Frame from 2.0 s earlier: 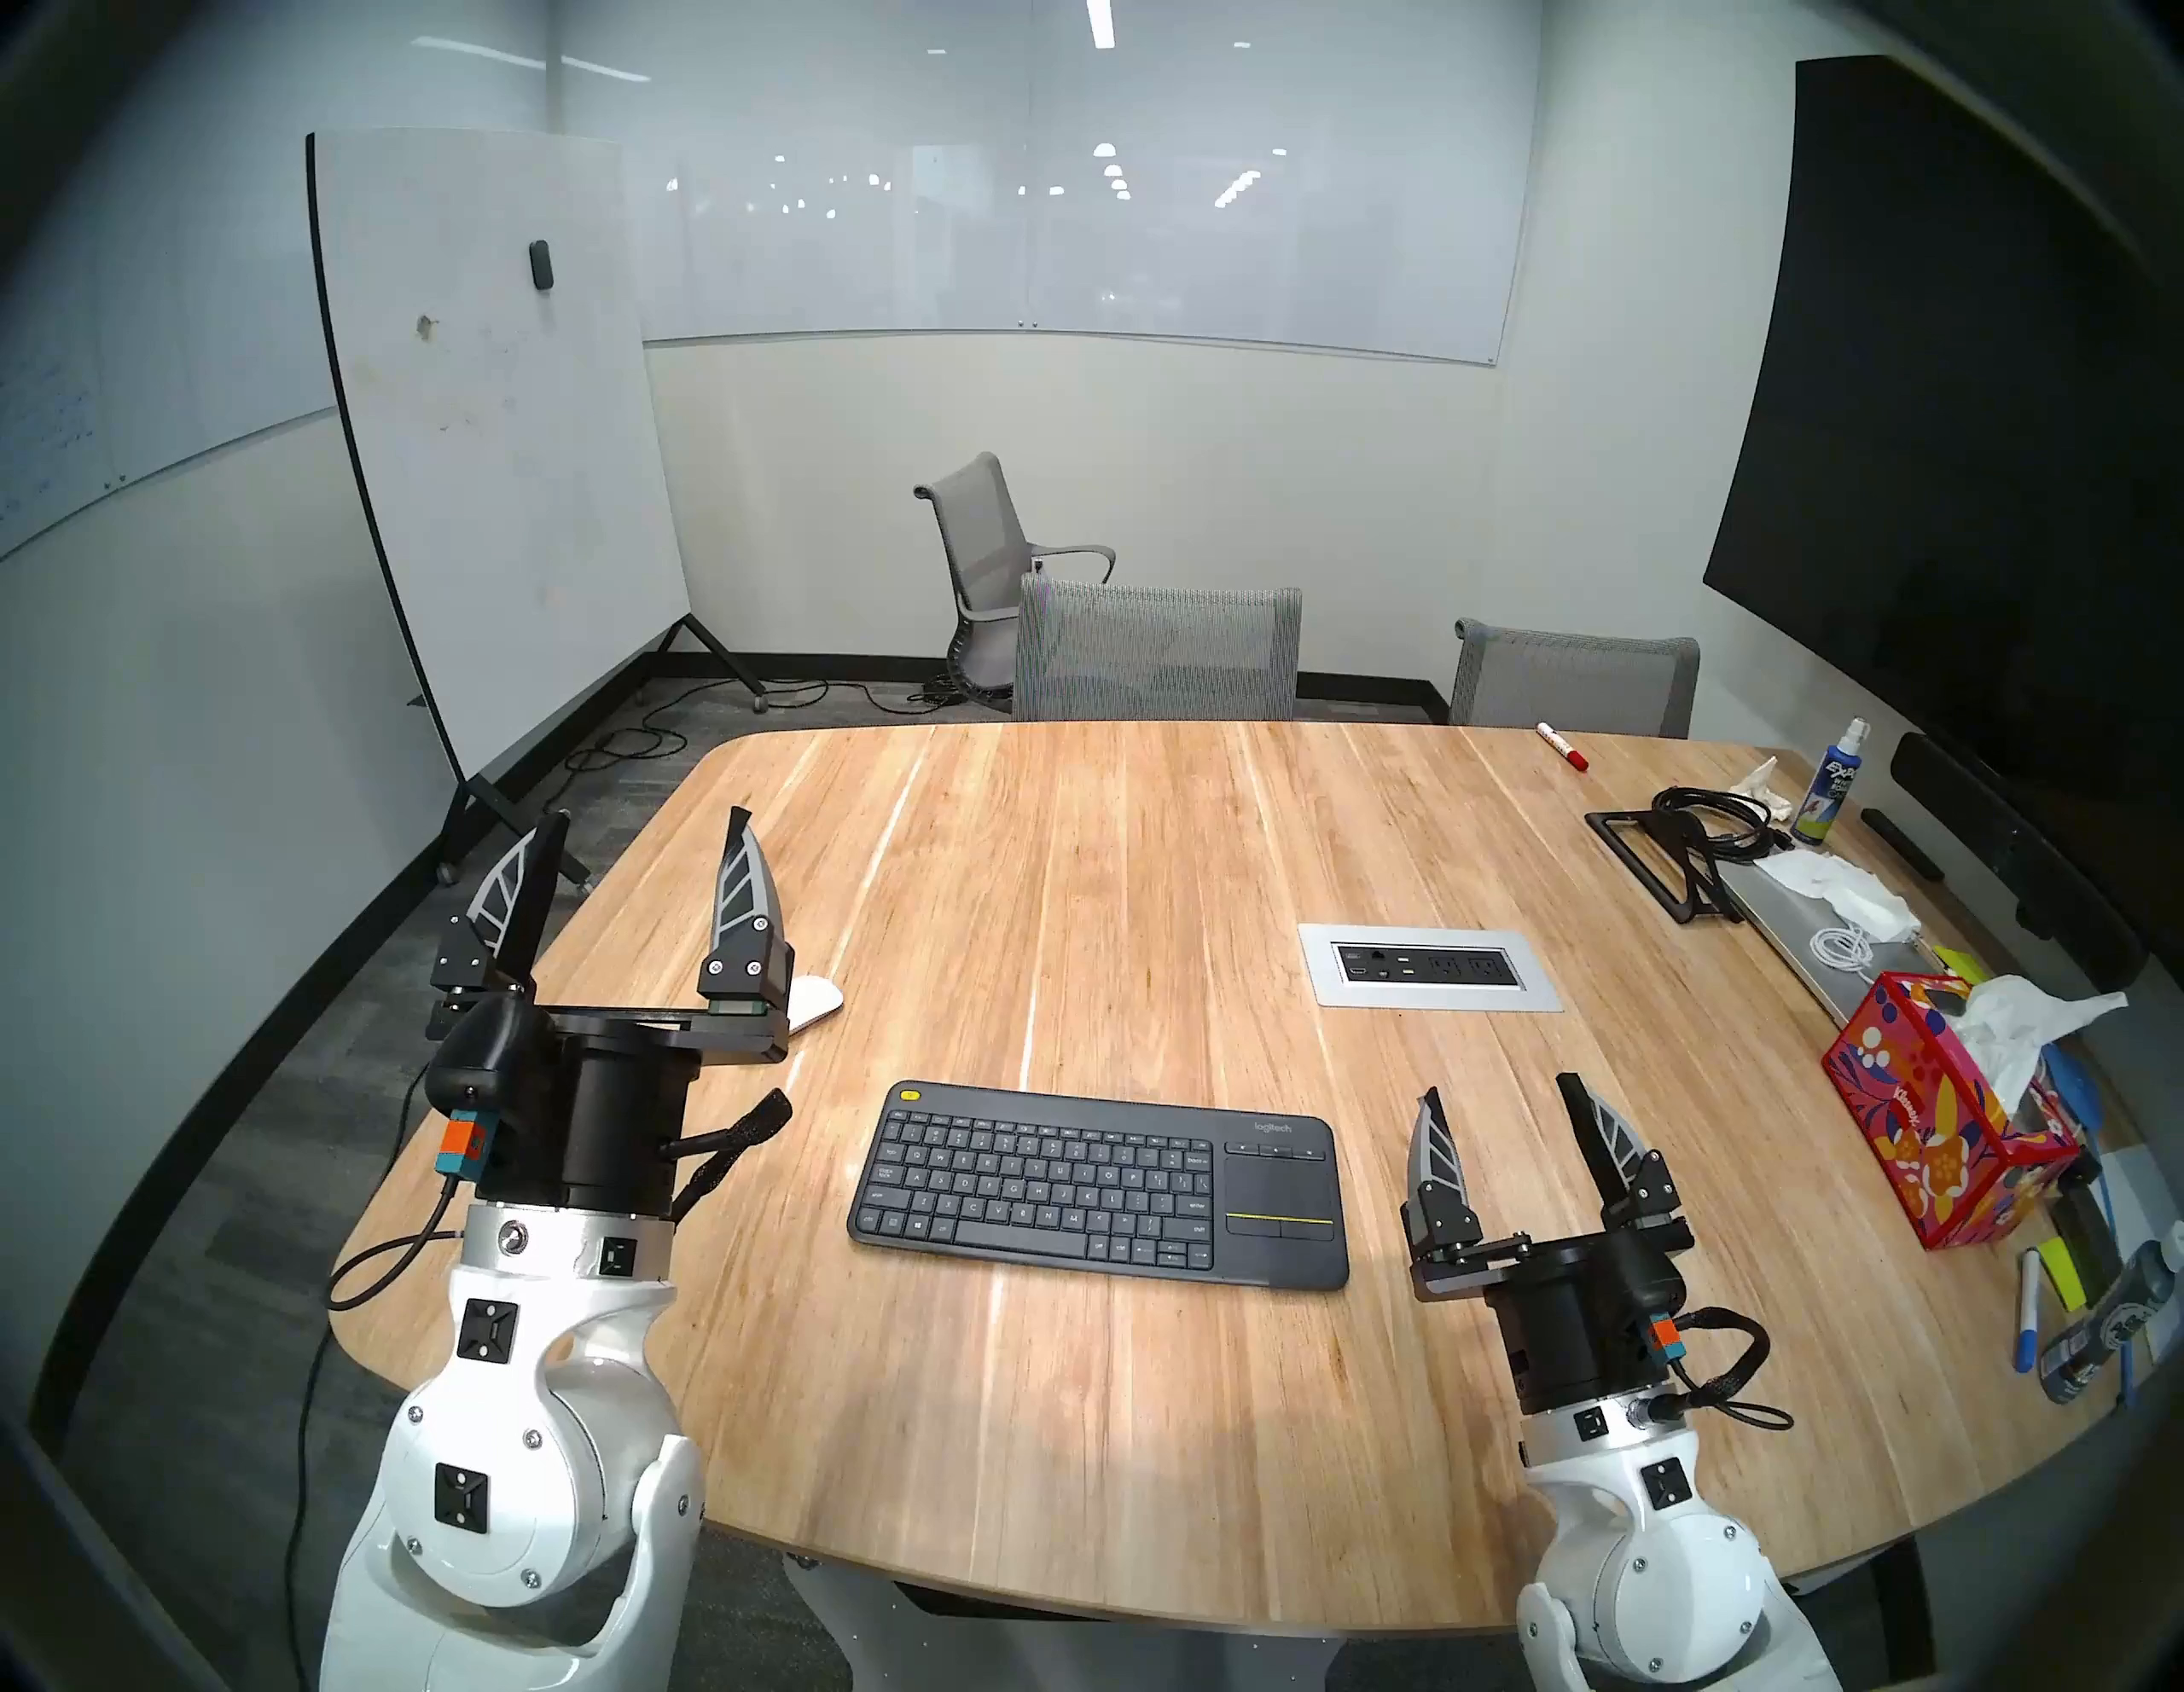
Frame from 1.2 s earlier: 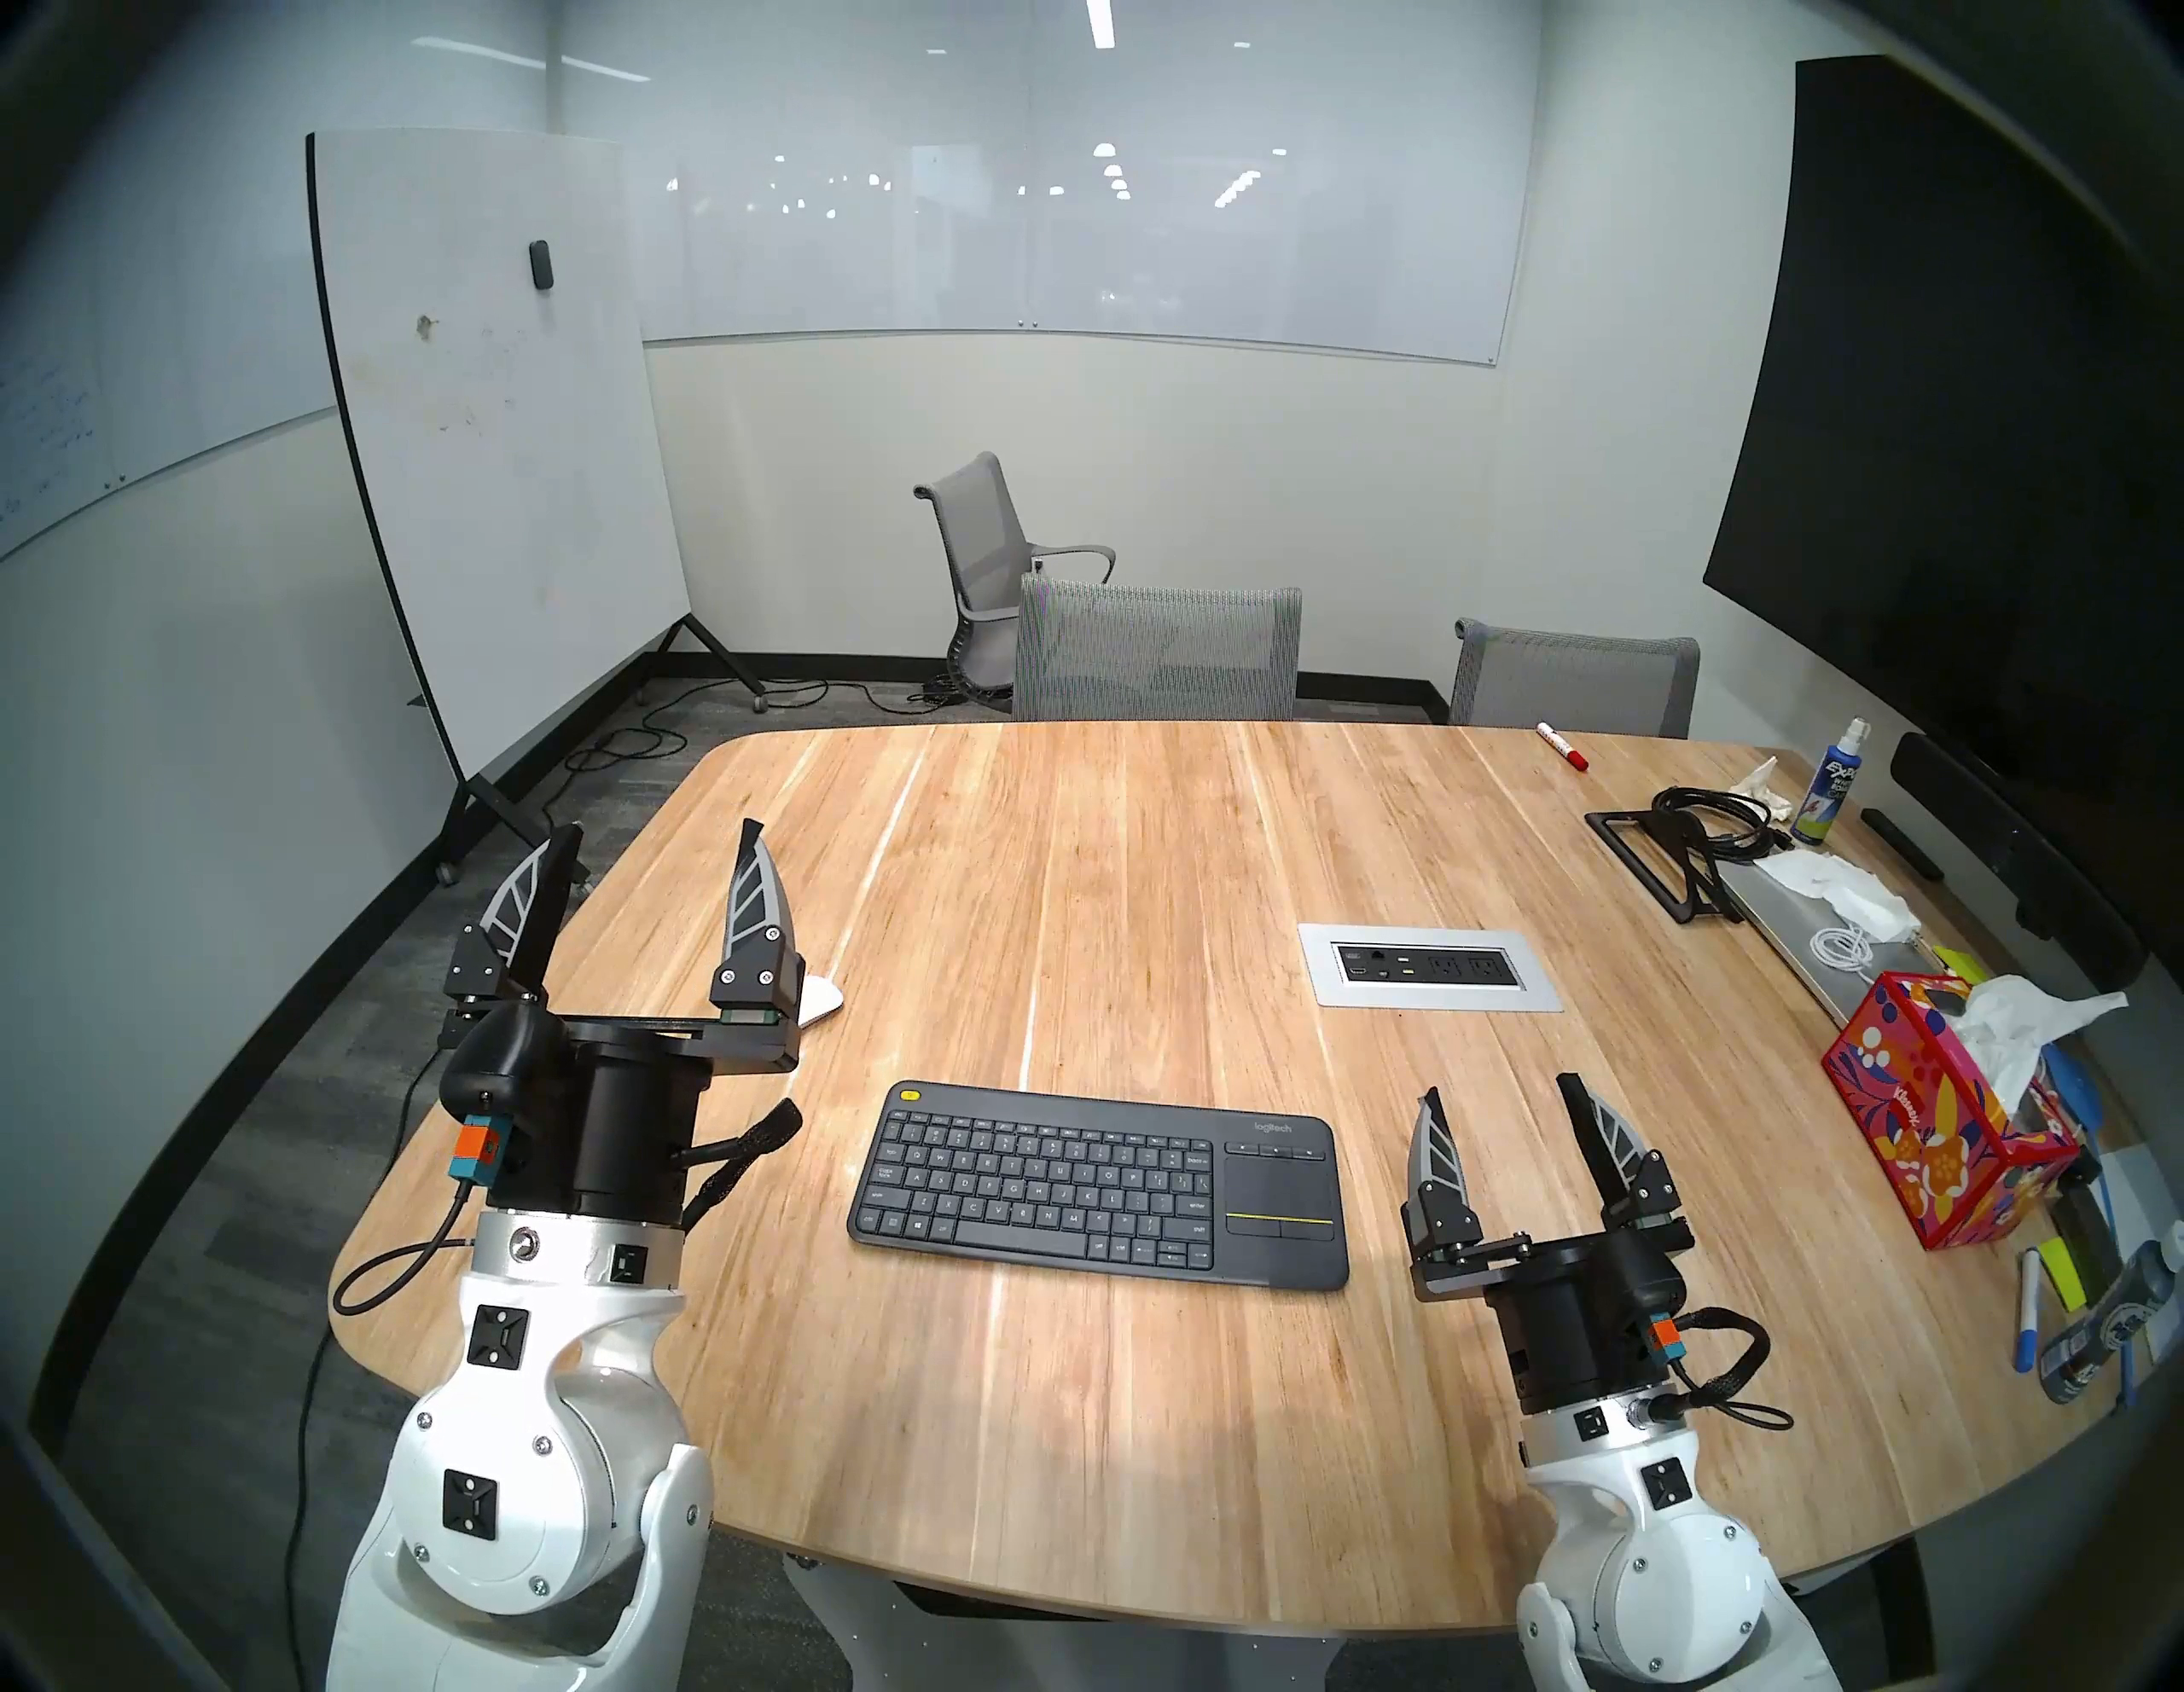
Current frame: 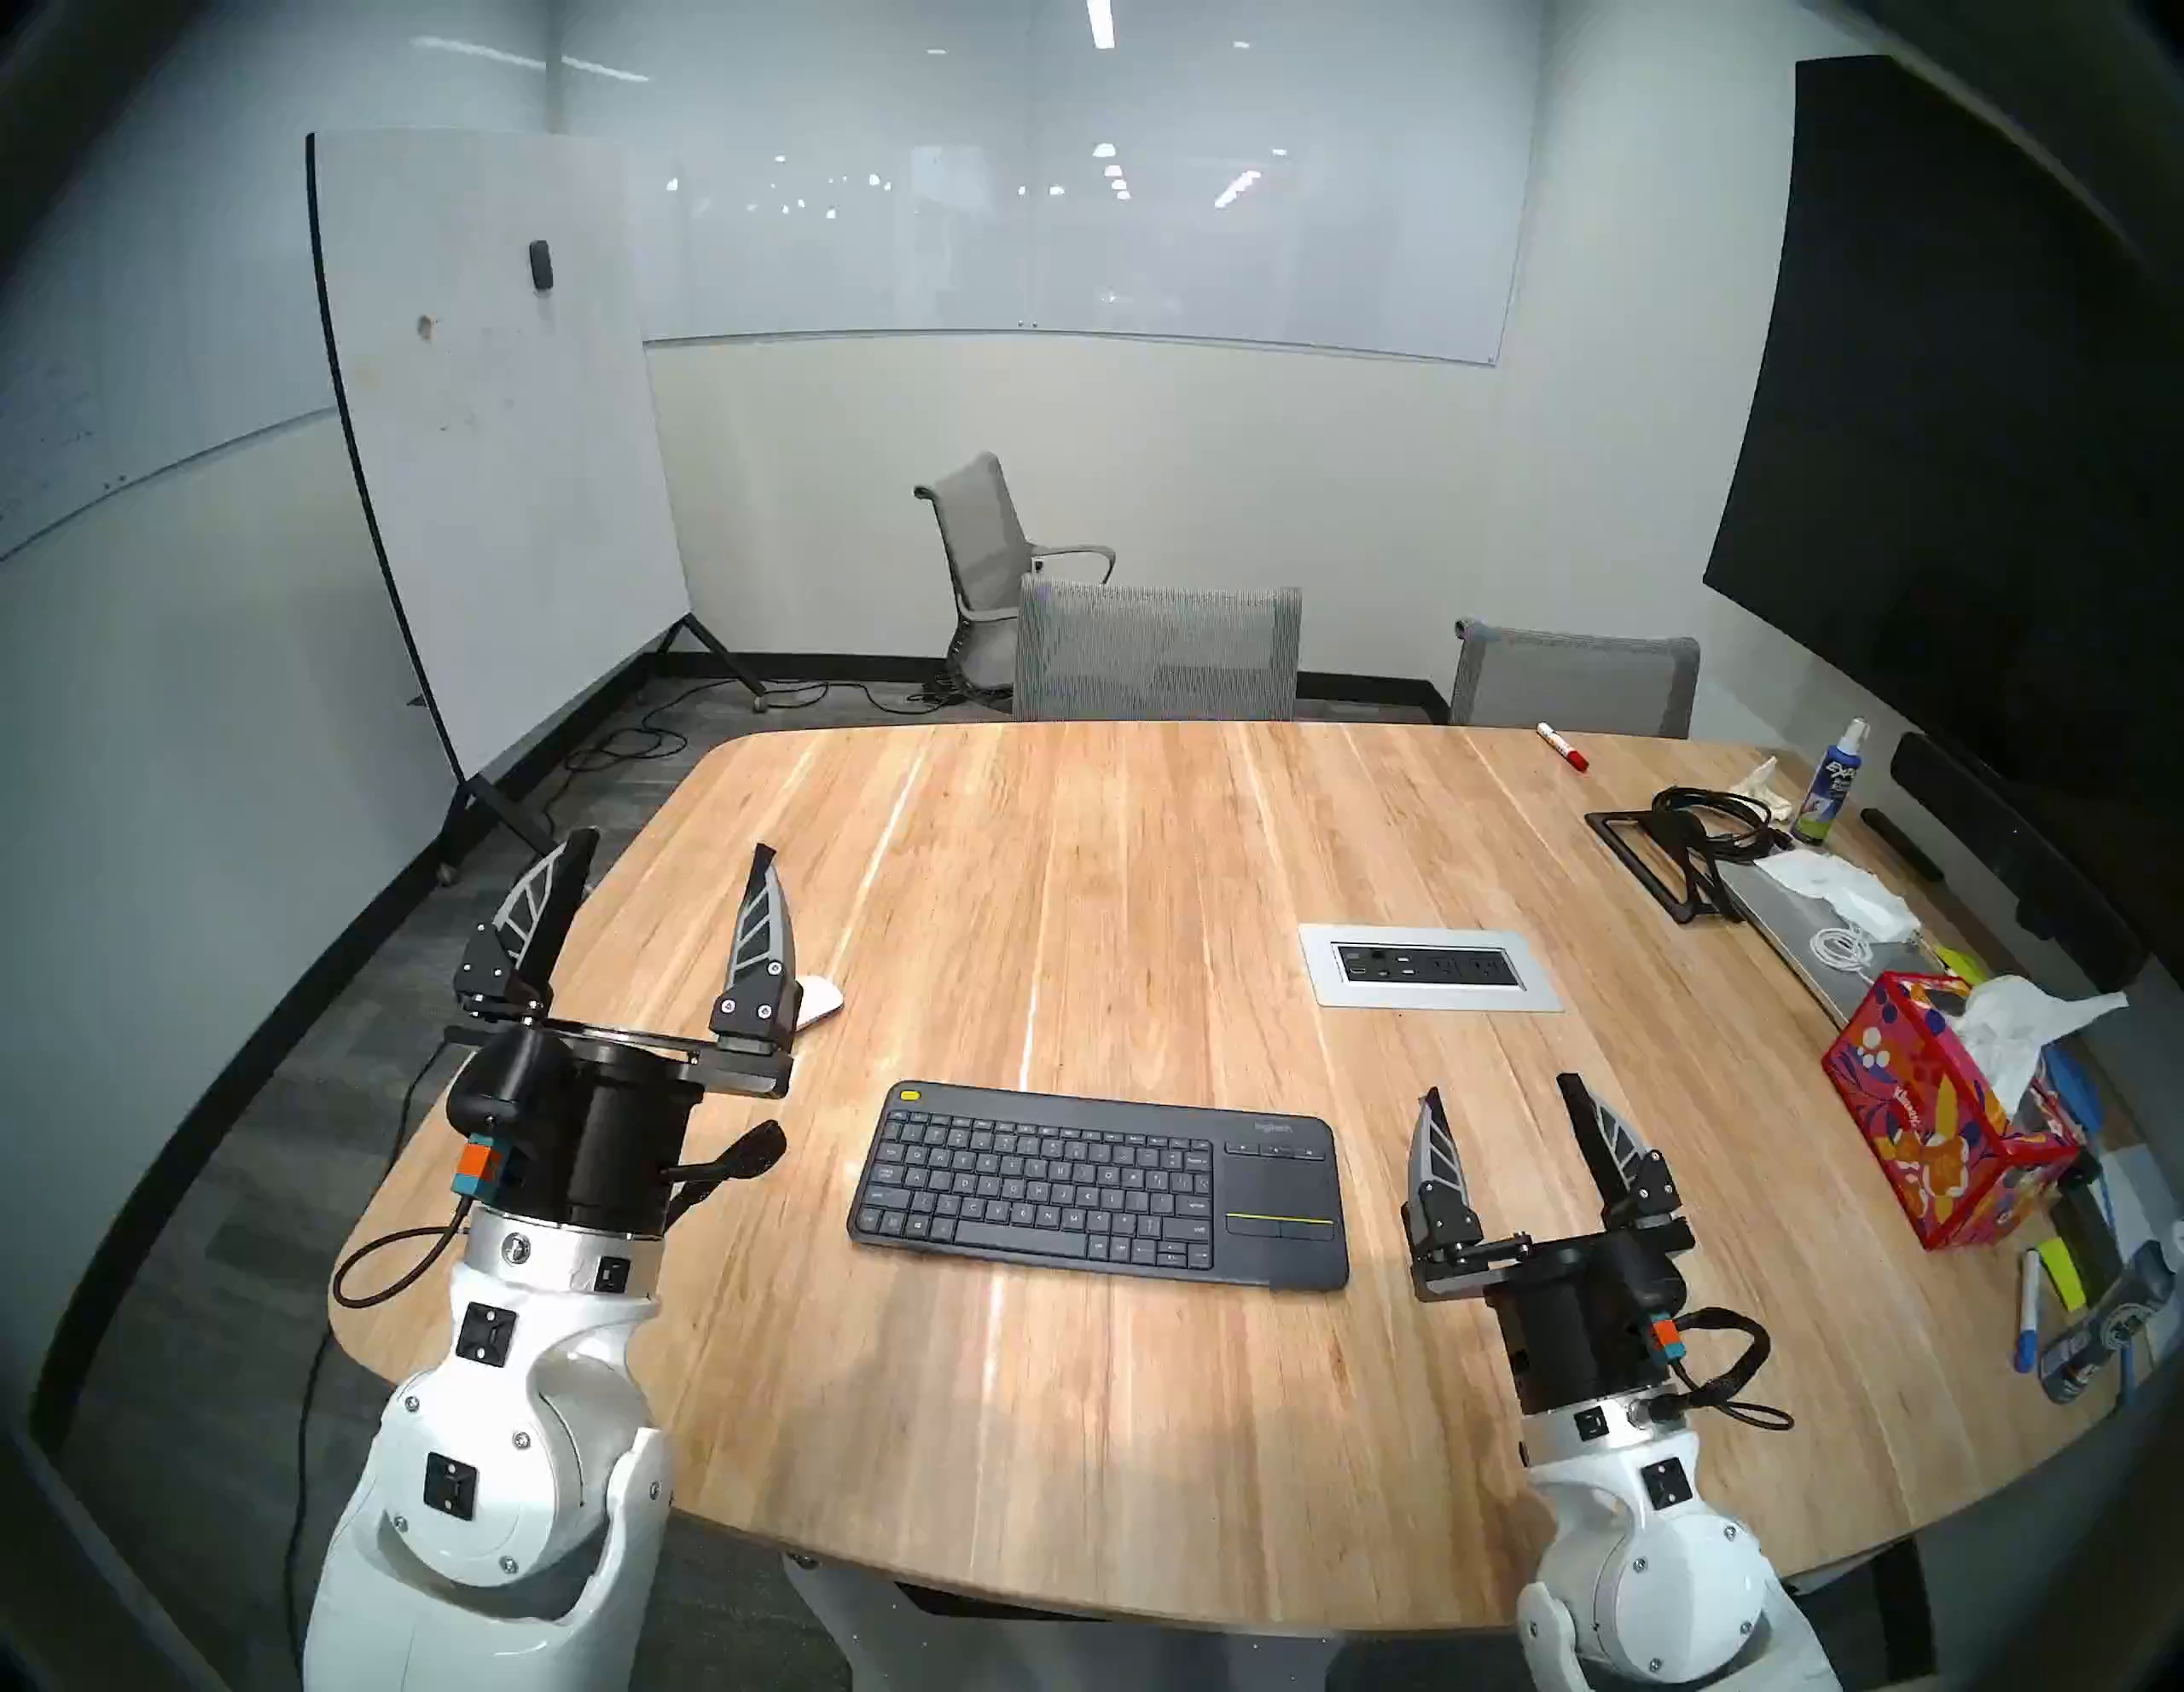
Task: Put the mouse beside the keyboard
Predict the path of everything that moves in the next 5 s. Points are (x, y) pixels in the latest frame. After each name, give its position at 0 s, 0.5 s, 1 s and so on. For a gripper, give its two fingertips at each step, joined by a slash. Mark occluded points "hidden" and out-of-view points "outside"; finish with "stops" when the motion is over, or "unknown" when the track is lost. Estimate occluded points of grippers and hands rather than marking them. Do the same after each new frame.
robot's left gripper: (600, 823)/(761, 840) (576, 866)/(719, 892) (589, 867)/(715, 900) (595, 875)/(707, 915) (631, 914)/(726, 959) (655, 921)/(737, 973) (676, 932)/(747, 991) (689, 953)/(752, 1010) (713, 969)/(769, 1026) (731, 985)/(782, 1043) (745, 986)/(795, 1040)

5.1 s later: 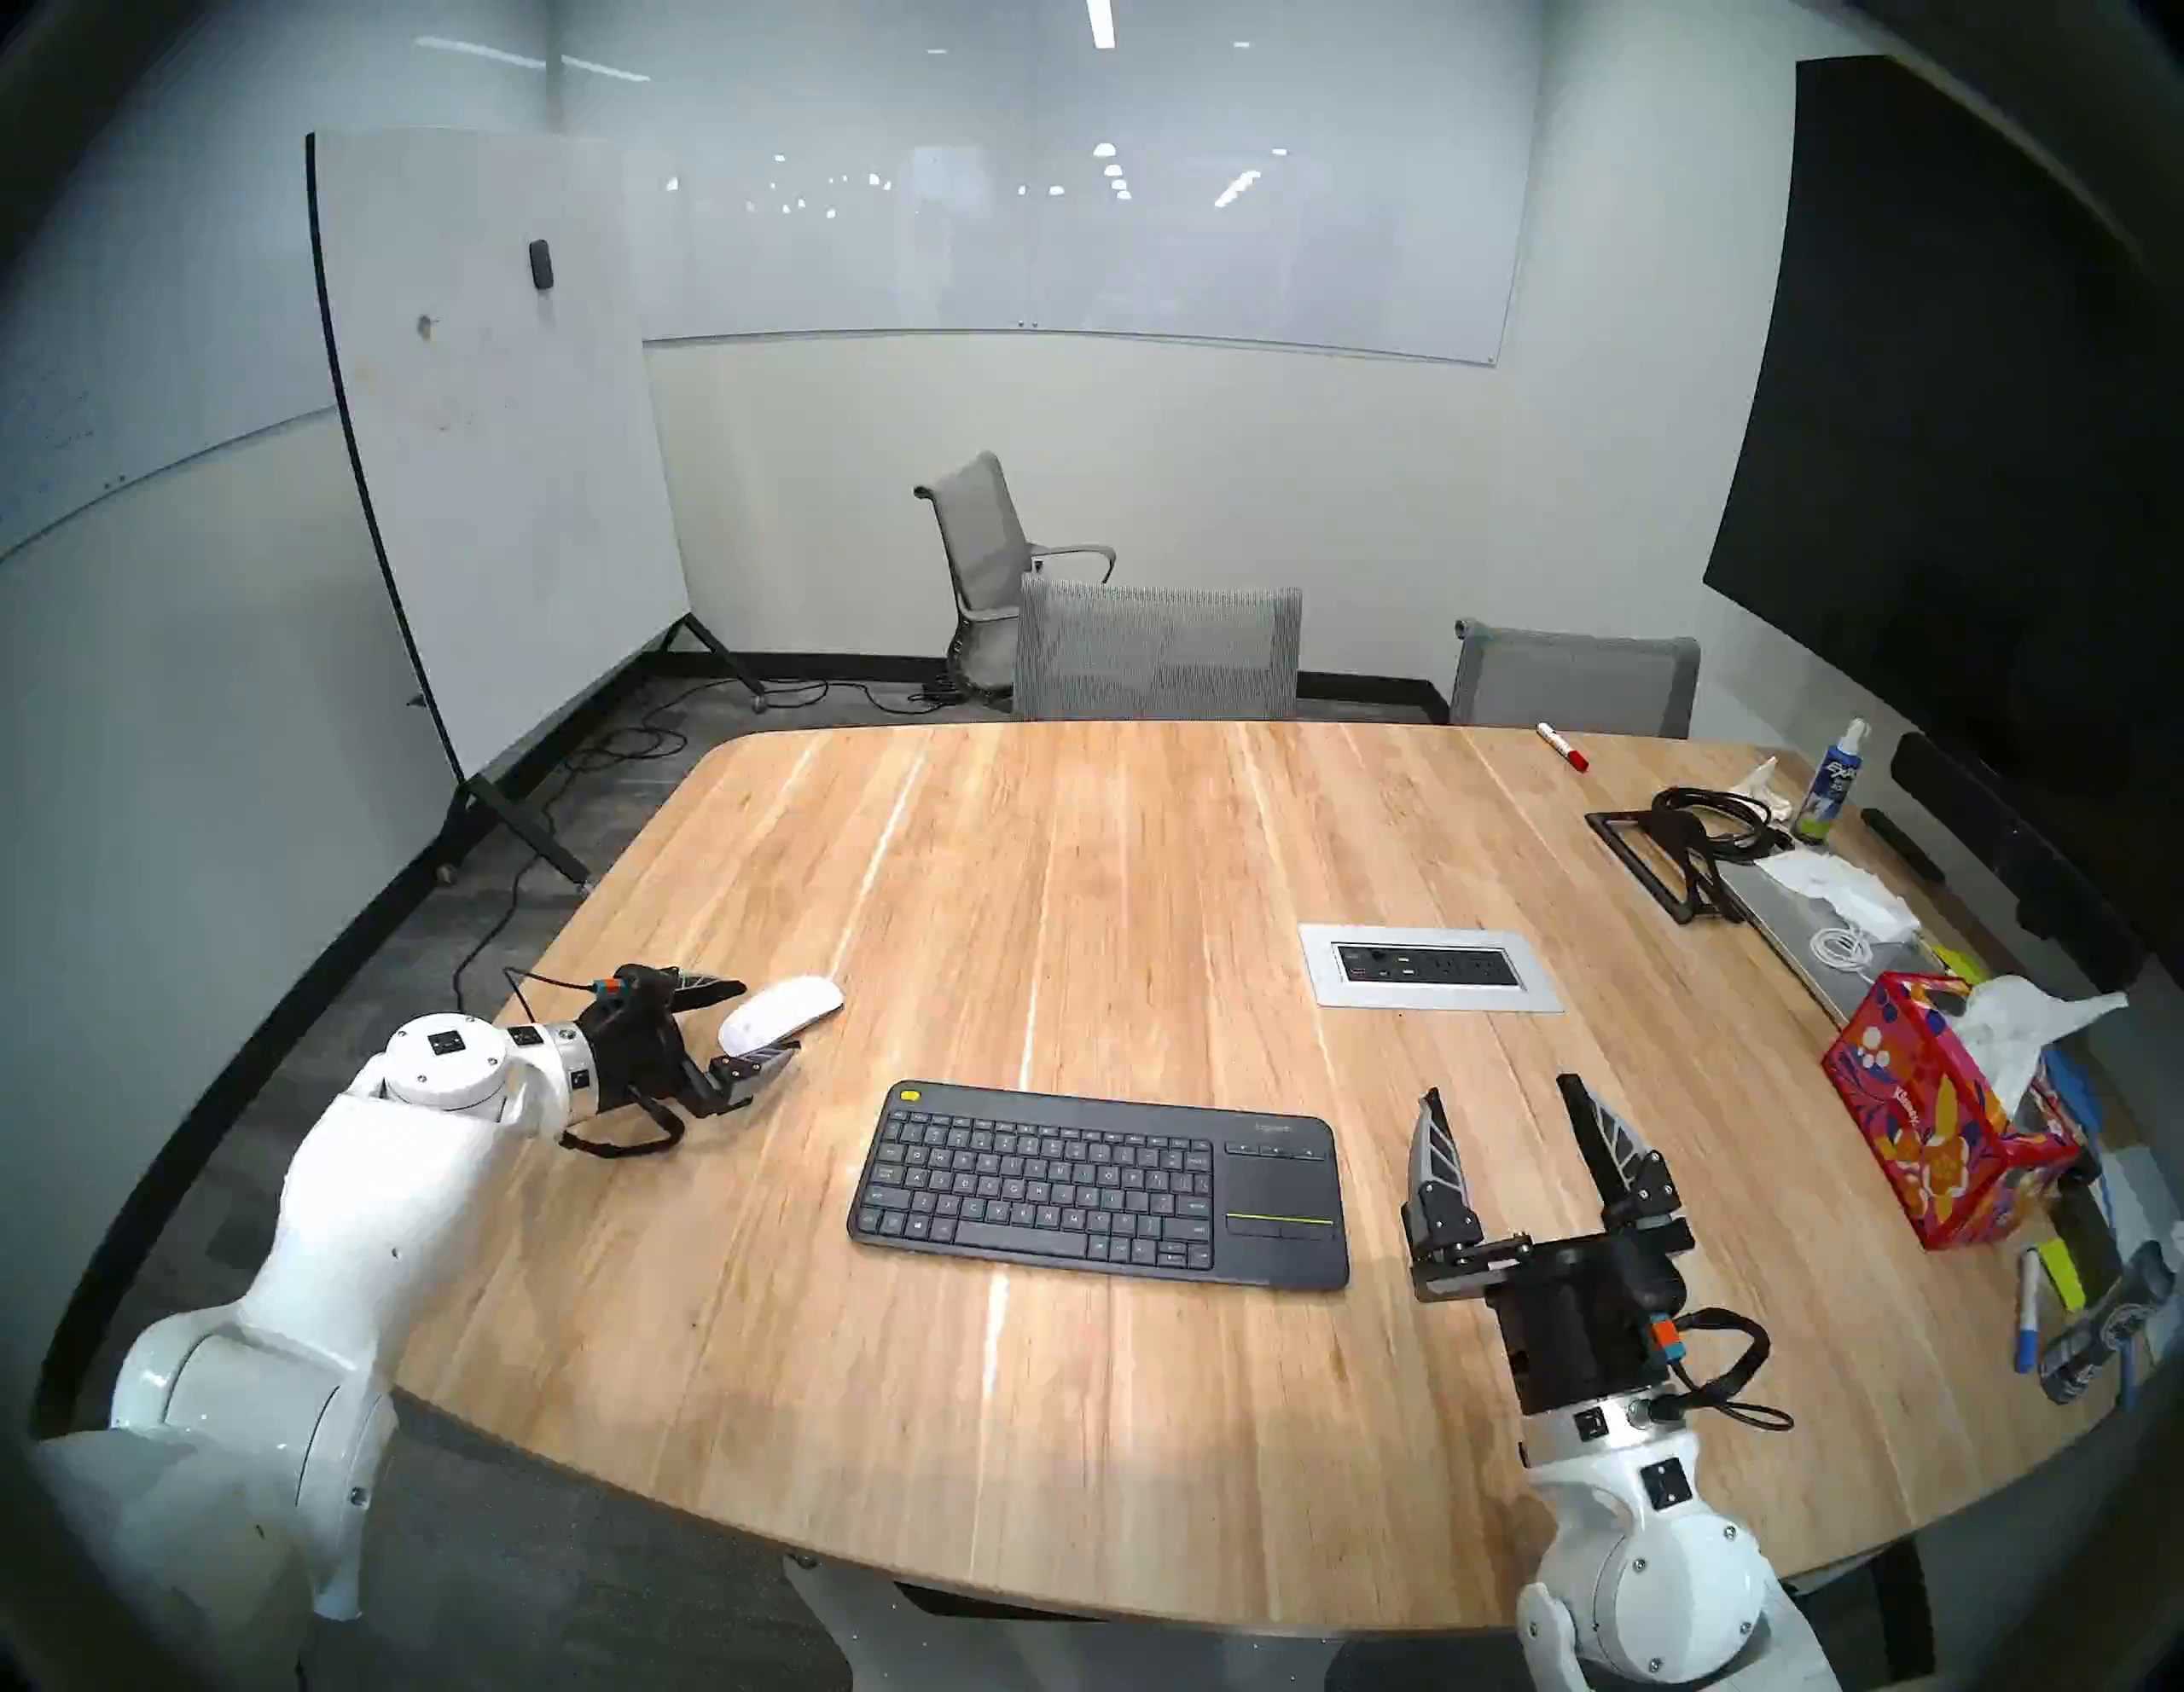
white computer mouse: (781, 1013) (784, 1015) (787, 1025) (790, 1038) (770, 1037) (735, 1031) (708, 1058) (694, 1110) (732, 1151) (770, 1193) (833, 1195)
robot's left gripper: (746, 986)/(796, 1038) (756, 999)/(805, 1046) (771, 1011)/(817, 1059) (782, 1029)/(809, 1055) (744, 1056)/(773, 1080) (716, 1033)/(749, 1056) (683, 1069)/(716, 1096) (662, 1121)/(694, 1155) (680, 1180)/(709, 1227) (742, 1191)/(761, 1247) (812, 1188)/(825, 1249)

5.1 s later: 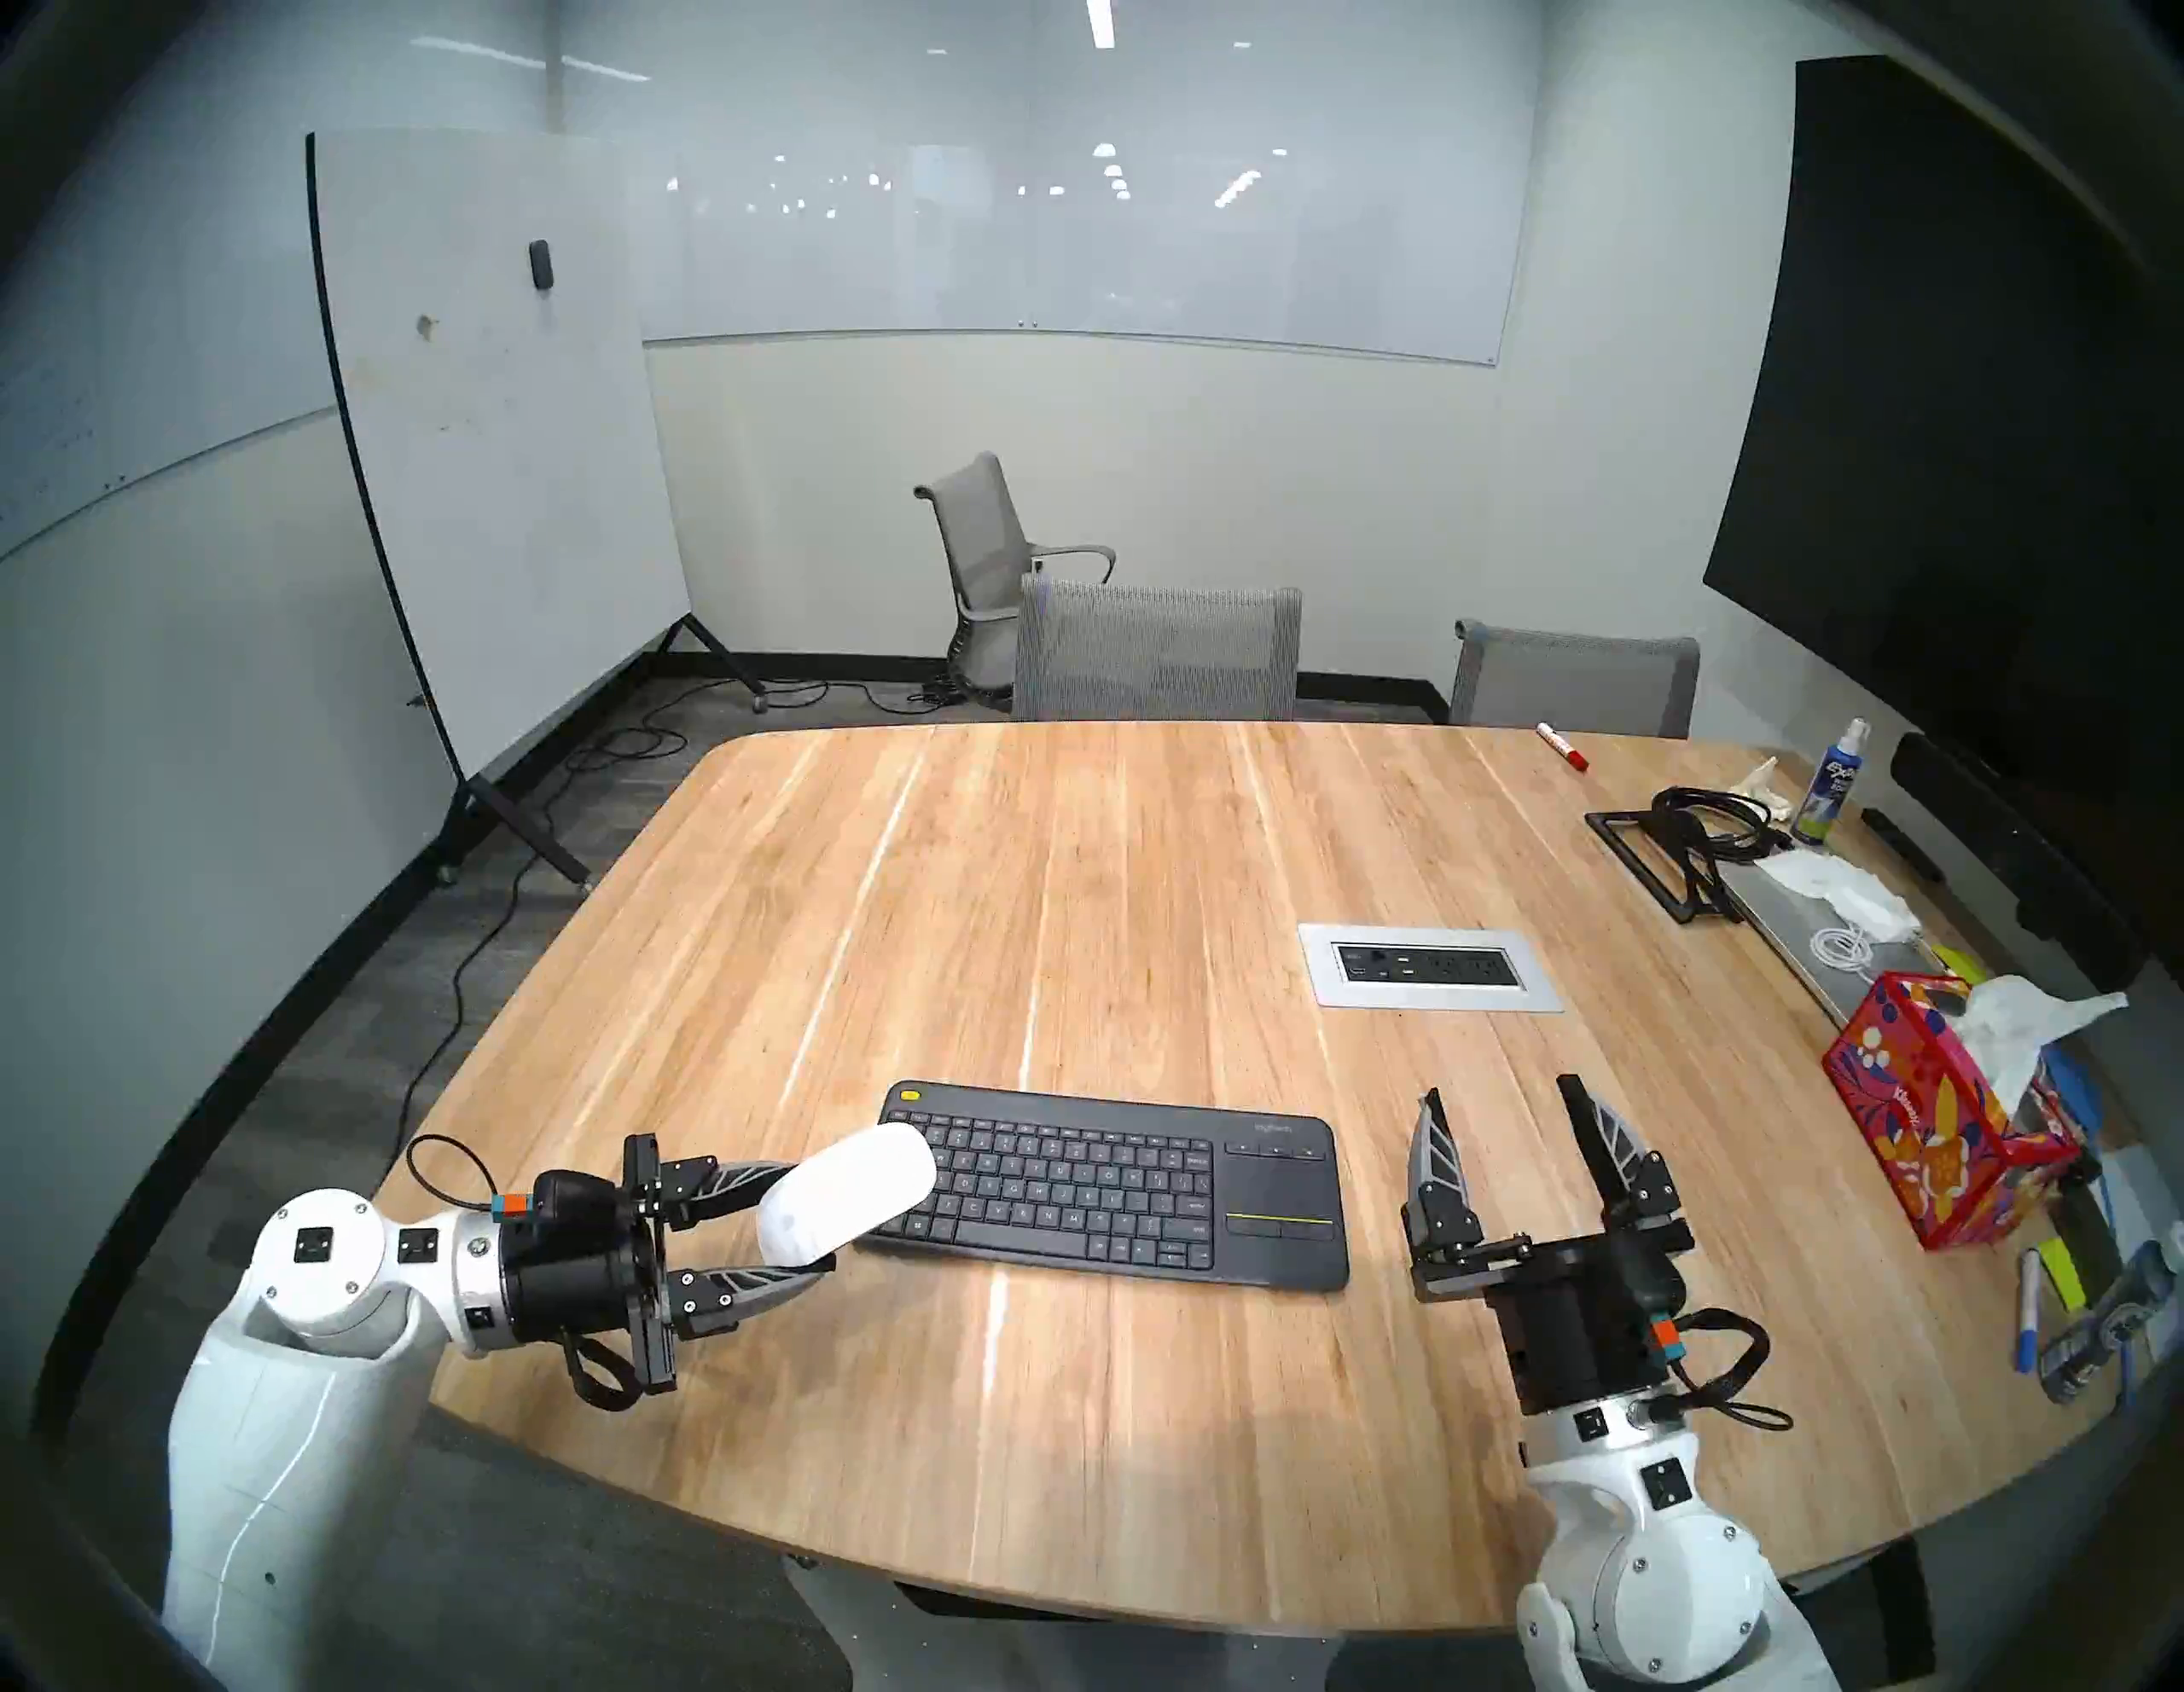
white computer mouse: (846, 1194) (853, 1186) (886, 1203) (965, 1229) (1035, 1241) (1098, 1264) (1137, 1334) (1148, 1402) (1154, 1422) (1143, 1446) (1143, 1446)
robot's left gripper: (823, 1186)/(835, 1247) (830, 1176)/(841, 1236) (857, 1190)/(867, 1251) (945, 1220)/(954, 1283) (1011, 1234)/(1019, 1299) (1074, 1239)/(1083, 1304) (1107, 1329)/(1110, 1400) (1125, 1385)/(1127, 1456) (1130, 1393)/(1132, 1462) (1128, 1347)/(1135, 1482) (1049, 1211)/(1076, 1337)
robot's right gripper: (1552, 1077)/(1429, 1091) (1596, 1070)/(1476, 1084) (1716, 1080)/(1598, 1095) (1757, 1100)/(1640, 1113) (1775, 1118)/(1659, 1127) (1786, 1129)/(1670, 1135) (1793, 1134)/(1677, 1138) (1798, 1138)/(1683, 1141) (1806, 1149)/(1694, 1150) (1808, 1150)/(1696, 1150) (1751, 1142)/(1638, 1147)

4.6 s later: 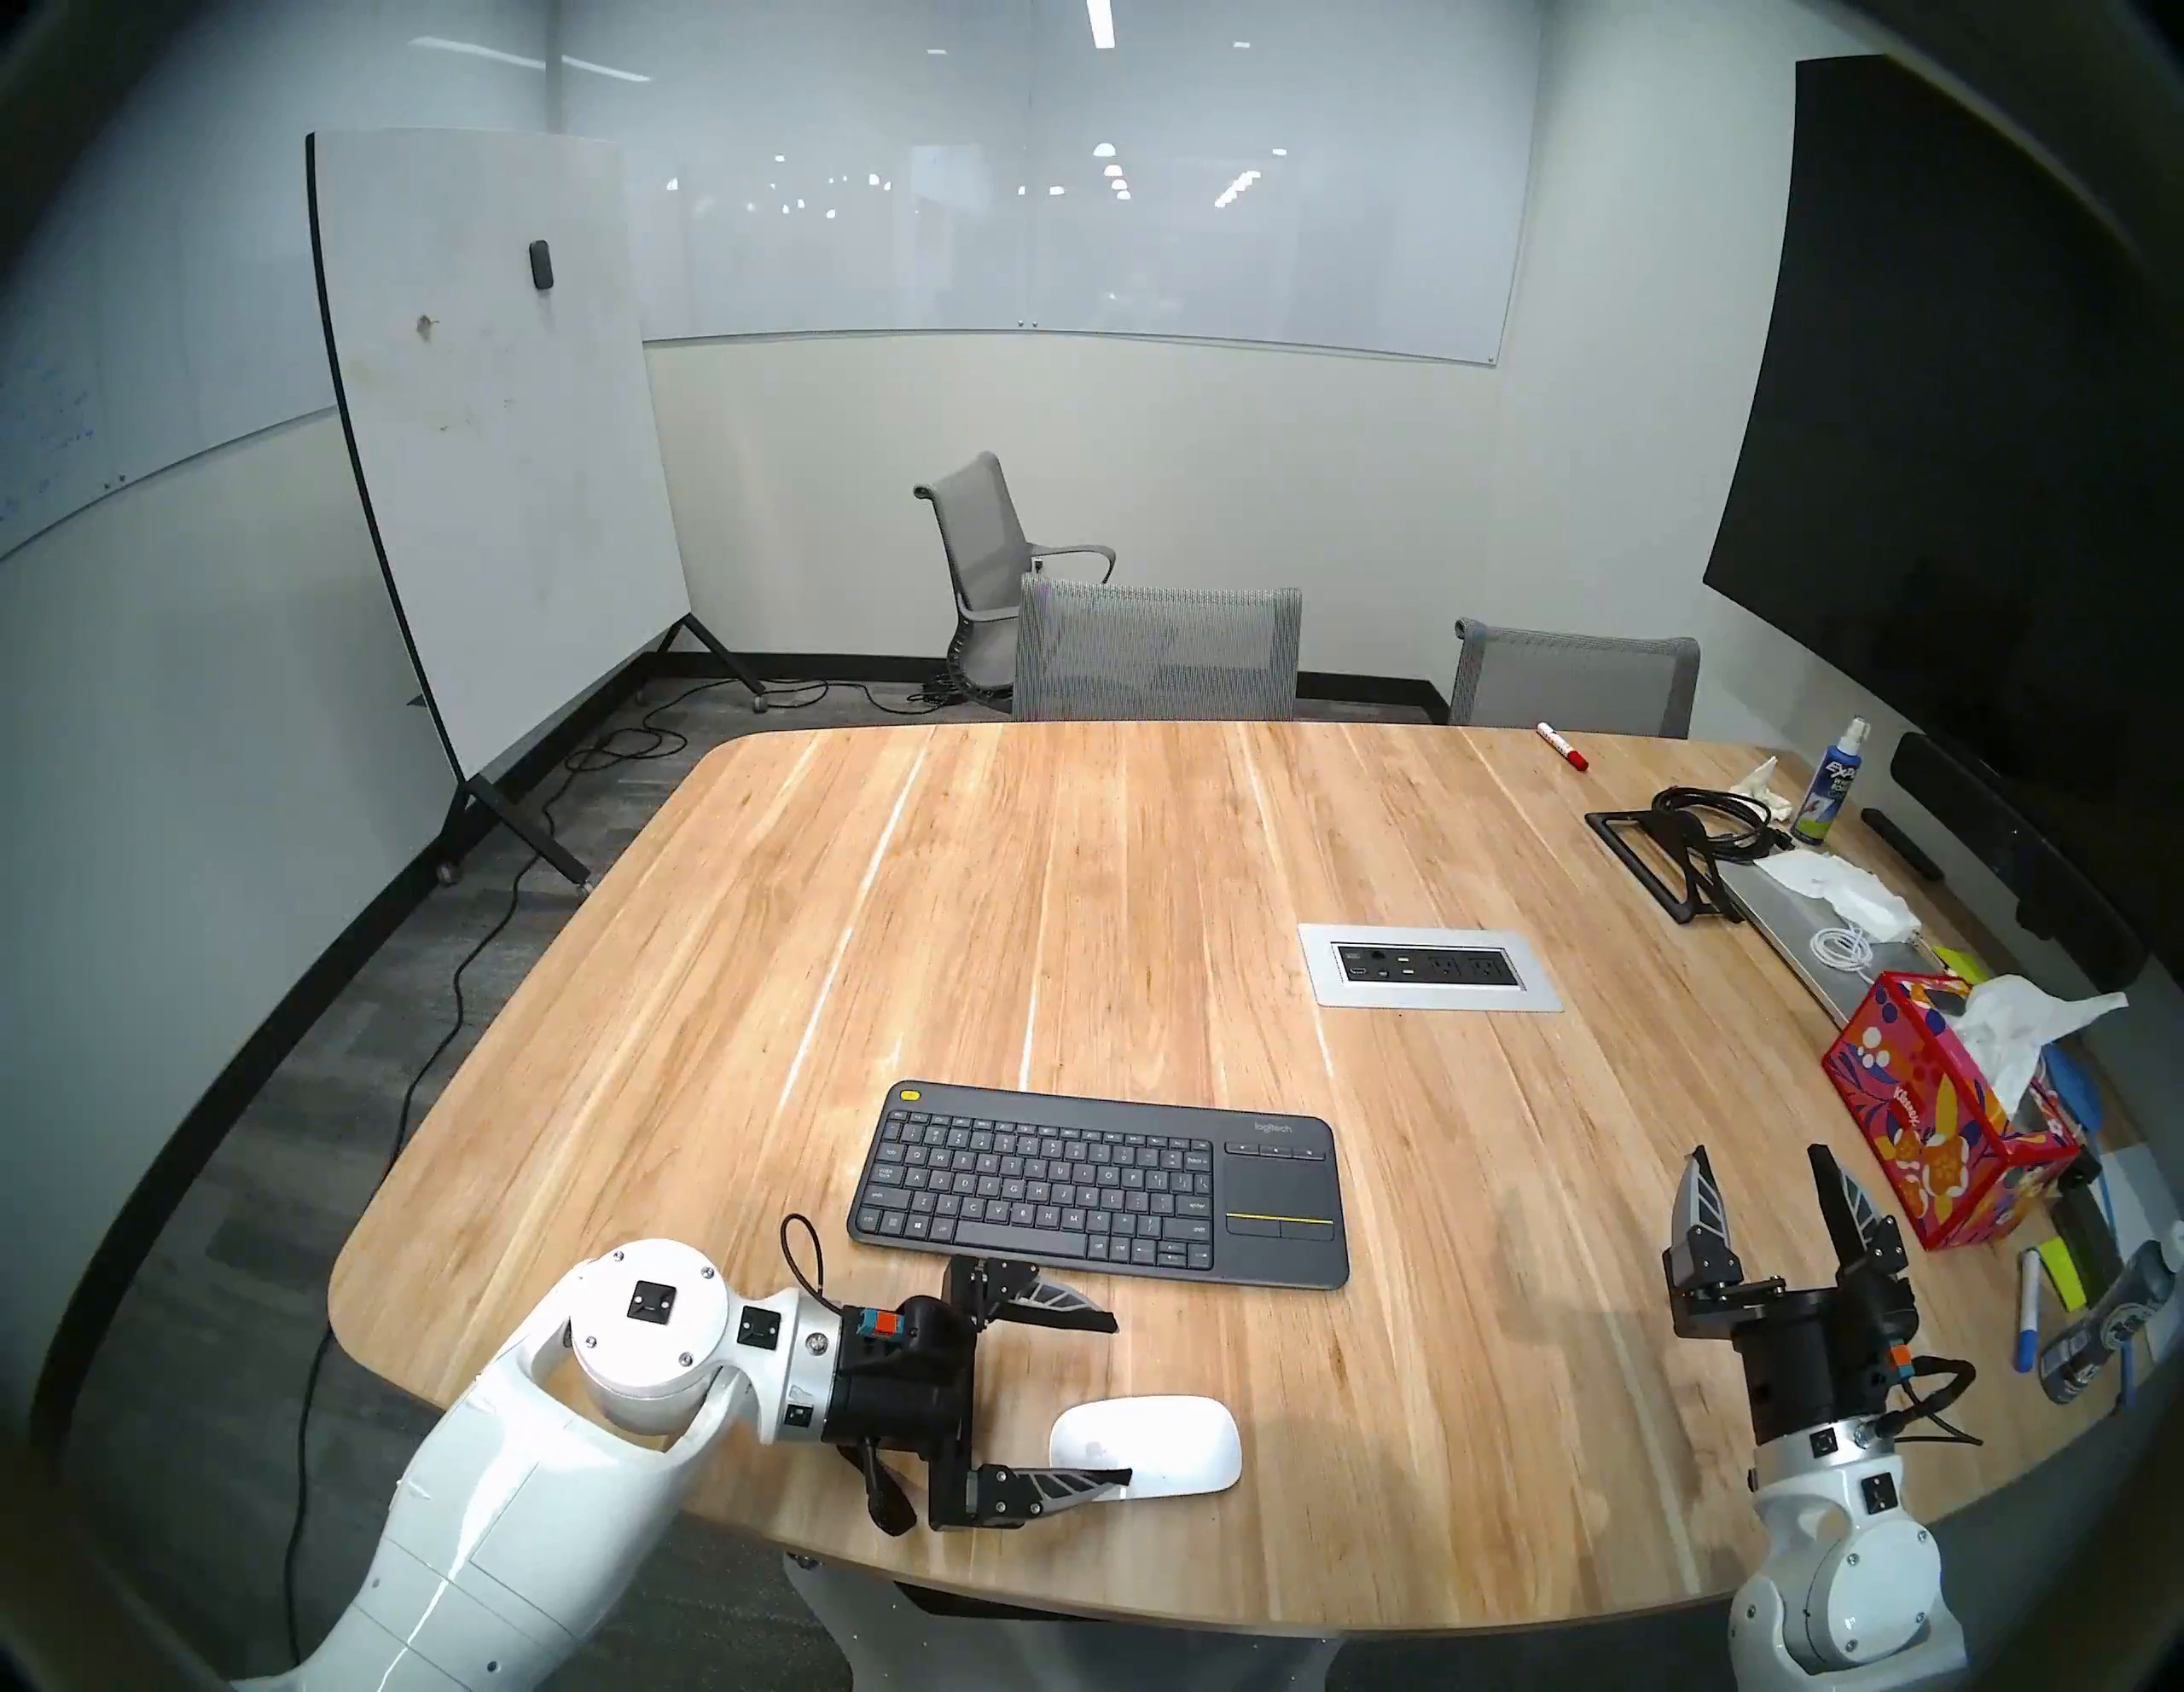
robot's left gripper: (1120, 1329)/(1130, 1463) (1019, 1174)/(1052, 1295) (854, 1006)/(922, 1090) (765, 911)/(861, 958) stops
robot's right gripper: (1805, 1150)/(1693, 1150) (1732, 1138)/(1619, 1144) (1663, 1110)/(1550, 1122) (1601, 1068)/(1486, 1086) (1496, 1053)/(1385, 1095) (1458, 1030)/(1362, 1101) (1446, 1072)/(1371, 1167) (1361, 1149)/(1308, 1259) (1299, 1186)/(1256, 1310) (1260, 1261)/(1220, 1396) (1243, 1333)/(1214, 1475)

